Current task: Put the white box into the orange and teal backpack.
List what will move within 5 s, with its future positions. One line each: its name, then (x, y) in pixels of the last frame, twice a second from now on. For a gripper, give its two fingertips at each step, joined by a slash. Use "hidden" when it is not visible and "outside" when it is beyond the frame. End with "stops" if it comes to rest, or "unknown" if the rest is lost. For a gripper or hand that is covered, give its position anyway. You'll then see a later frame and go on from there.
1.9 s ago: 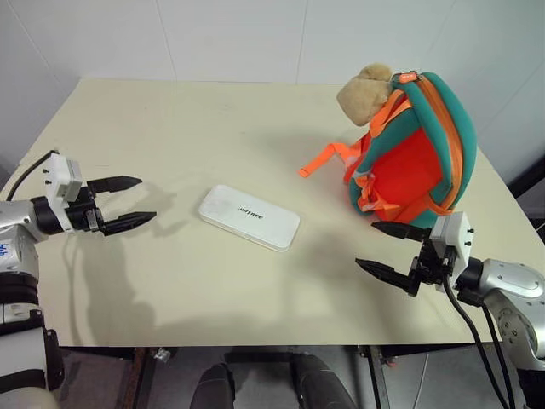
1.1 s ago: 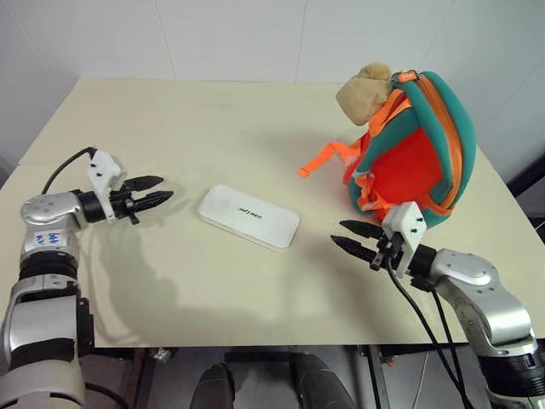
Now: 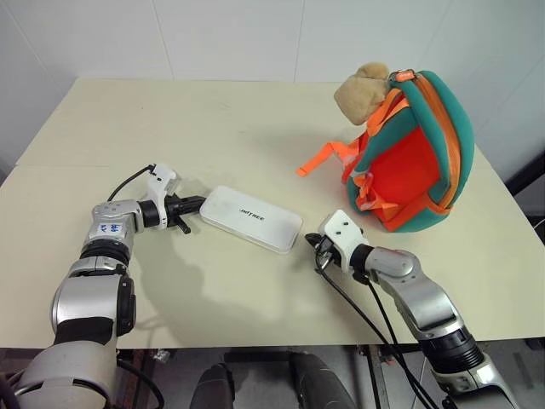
white box: (251, 219) (257, 229) (252, 238) (244, 248) (247, 250) (251, 253) (253, 257) stops
left gripper: (204, 199)/(207, 200) (207, 215)/(209, 218) (202, 234)/(204, 237) (197, 254)/(197, 257) (196, 252)/(197, 255) (197, 251)/(197, 253) (198, 257)/(198, 259) (192, 242)/(194, 244) (177, 213)/(191, 225) (182, 224)/(194, 230) (192, 245)/(198, 241)
right gripper: (307, 235)/(305, 237) (309, 239)/(308, 242) (308, 247)/(307, 249) (307, 255)/(306, 257) (307, 253)/(306, 255) (307, 250)/(306, 253) (309, 250)/(308, 253) (320, 245)/(318, 249) (339, 227)/(327, 257) (336, 224)/(322, 260) (326, 225)/(315, 261)

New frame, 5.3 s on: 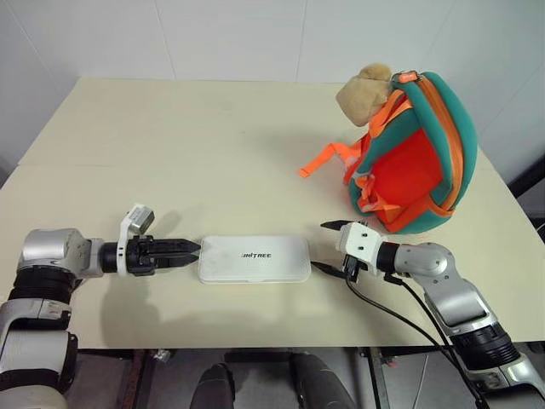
white box: (254, 258) (256, 254) (256, 250) (254, 218) (244, 186) (240, 179) (238, 179) (227, 176) (203, 171) (197, 170) (190, 161)
orange and teal backpack: (413, 157) (413, 157) (413, 157) (413, 157) (413, 157) (410, 155) (406, 153) (398, 152) (381, 158) (364, 180) (355, 191)
tan plush zipper charm: (363, 95) (363, 95) (363, 95) (363, 95) (363, 95) (359, 94) (354, 93) (338, 97) (303, 116) (271, 157) (271, 173)
left gripper: (198, 257)/(201, 247) (210, 251)/(214, 240) (214, 248)/(220, 239) (207, 224)/(212, 215) (195, 207)/(199, 194) (192, 205)/(196, 190) (191, 205)/(195, 191) (182, 203)/(185, 188) (161, 198)/(163, 181) (157, 195)/(158, 179) (144, 185)/(146, 171)
right gripper: (320, 225)/(310, 262) (318, 224)/(310, 262) (318, 225)/(311, 262) (322, 223)/(310, 259) (380, 173)/(345, 197) (385, 154)/(352, 168) (374, 147)/(349, 150) (350, 151)/(340, 151) (318, 176)/(313, 179) (303, 227)/(301, 230) (315, 239)/(313, 243)

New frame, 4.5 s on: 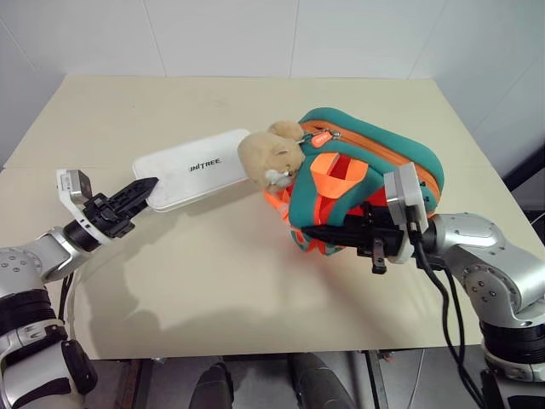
white box: (197, 170) (190, 161) (184, 153) (172, 147) (188, 164) (204, 181) (264, 187) (312, 186) hidden hidden hidden
orange and teal backpack: (364, 180) (355, 191) (347, 202) (341, 210) (340, 208) (339, 205) stops
tan plush zipper charm: (271, 157) (271, 173) (271, 189) (272, 202) (275, 196) (277, 190) (275, 187) (273, 184) (267, 173) (266, 170) (298, 212)
left gripper: (157, 195)/(158, 179) (144, 185)/(146, 171) (132, 174)/(134, 163) (112, 164)/(116, 157) (125, 168)/(131, 172) (137, 172)/(146, 188) (206, 174)/(213, 195) (271, 174)/(277, 194) (278, 169)/(283, 194) (268, 159)/(274, 193) (270, 148)/(277, 189)
right gripper: (303, 227)/(301, 230) (315, 239)/(313, 243) (327, 252)/(325, 256) (337, 262)/(336, 266) (336, 256)/(334, 260) (335, 251)/(333, 254) (331, 250)/(329, 253) (326, 249)/(325, 252) (322, 246)/(321, 250) stops

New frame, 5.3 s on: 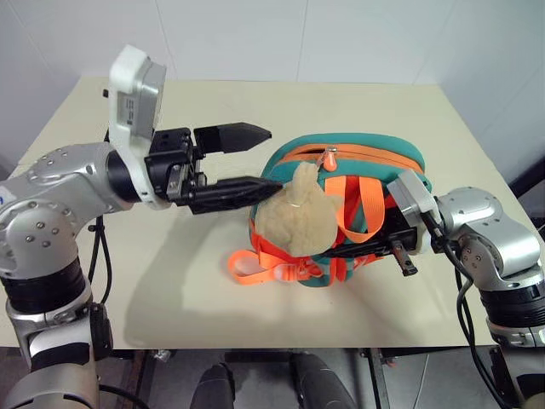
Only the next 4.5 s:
orange and teal backpack: (337, 204) (335, 203) (334, 203) (329, 191) (328, 194) (327, 195) (326, 196) (326, 196) (333, 204) (338, 206)
tan plush zipper charm: (297, 214) (291, 209) (295, 212) (268, 186) (243, 181) (225, 193) (211, 208) (219, 235) (223, 222) (229, 224)
left gripper: (272, 135)/(284, 186) (284, 179)/(293, 232) (282, 199)/(290, 229) (250, 175)/(259, 200) (226, 167)/(233, 193) (209, 181)/(216, 203) (197, 197)/(204, 216) (209, 227)/(214, 243) (214, 207)/(221, 232) (185, 193)/(193, 224)
right gripper: (321, 251)/(319, 254) (314, 245)/(313, 249) (312, 243)/(310, 246) (302, 220)/(300, 224) (306, 225)/(303, 228) (309, 225)/(306, 229) (312, 226)/(309, 229) (313, 226)/(310, 229) (327, 228)/(318, 246) (378, 221)/(374, 260)

